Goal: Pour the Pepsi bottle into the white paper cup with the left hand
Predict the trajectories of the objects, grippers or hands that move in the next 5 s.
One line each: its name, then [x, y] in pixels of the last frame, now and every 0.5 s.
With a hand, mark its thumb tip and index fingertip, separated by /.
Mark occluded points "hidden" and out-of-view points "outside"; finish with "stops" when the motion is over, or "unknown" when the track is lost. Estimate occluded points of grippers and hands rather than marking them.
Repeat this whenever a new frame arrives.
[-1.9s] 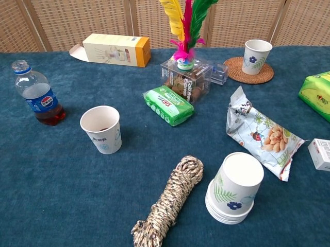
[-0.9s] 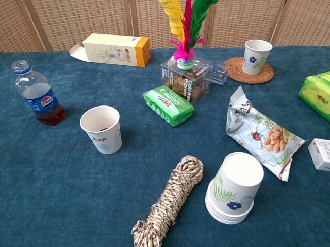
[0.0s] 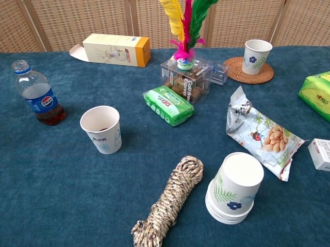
open Pepsi bottle: [39, 95] [39, 95] [39, 95] [39, 95] [39, 95] [41, 95] [42, 94] [37, 90] [31, 83] [31, 82] [37, 88]
left robot hand: outside [0, 107]/[7, 67] [21, 107]/[28, 67] [34, 107]/[40, 68] [42, 107]/[47, 69] [48, 105]/[51, 67] [50, 104]/[56, 75] [46, 99]/[53, 78] [41, 94]/[50, 73] [36, 97]/[54, 77] [40, 104]/[61, 84]

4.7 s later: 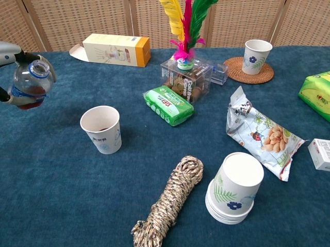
open Pepsi bottle: [32, 83] [40, 91] [53, 87] [62, 84] [69, 85] [73, 82] [80, 79] [78, 79] [66, 81] [41, 67] [17, 71]
left robot hand: [35, 100]/[55, 80] [43, 107]/[65, 86] [56, 102]/[78, 79] [64, 97]/[84, 69] [69, 96]/[90, 63] [72, 90]/[95, 58] [79, 84]/[102, 52] [76, 85]/[99, 53] [68, 93]/[87, 60] [48, 83]/[62, 58] [26, 79]/[32, 57]

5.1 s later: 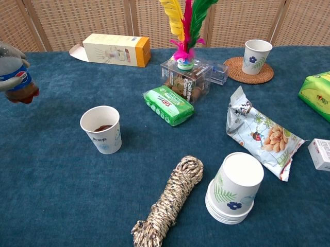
open Pepsi bottle: [13, 73] [25, 81] [31, 88] [35, 93] [31, 94] [28, 93] [27, 95] [26, 97] stops
left robot hand: [22, 79]/[25, 57] [34, 83]/[35, 66] [42, 92]/[42, 76] [45, 98]/[45, 74] [41, 100]/[34, 67] [39, 97]/[30, 64] [39, 100]/[30, 66] [40, 107]/[34, 72] [37, 107]/[29, 70] [28, 103]/[20, 64] [9, 98]/[3, 57]

